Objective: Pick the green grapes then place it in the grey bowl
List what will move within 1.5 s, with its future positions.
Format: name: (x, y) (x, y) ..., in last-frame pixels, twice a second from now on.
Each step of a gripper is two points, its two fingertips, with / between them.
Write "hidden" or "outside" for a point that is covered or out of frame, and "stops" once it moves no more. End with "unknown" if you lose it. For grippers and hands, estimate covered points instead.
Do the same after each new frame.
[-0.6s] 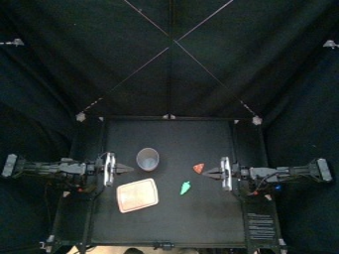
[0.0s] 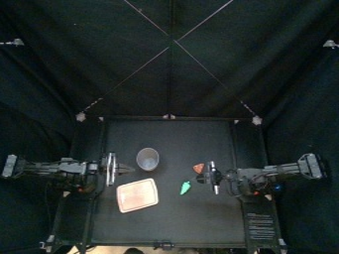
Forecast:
right gripper: (195, 181)/(195, 177) (189, 190)/(186, 180) (185, 194)/(181, 183) (185, 196)/(179, 185)

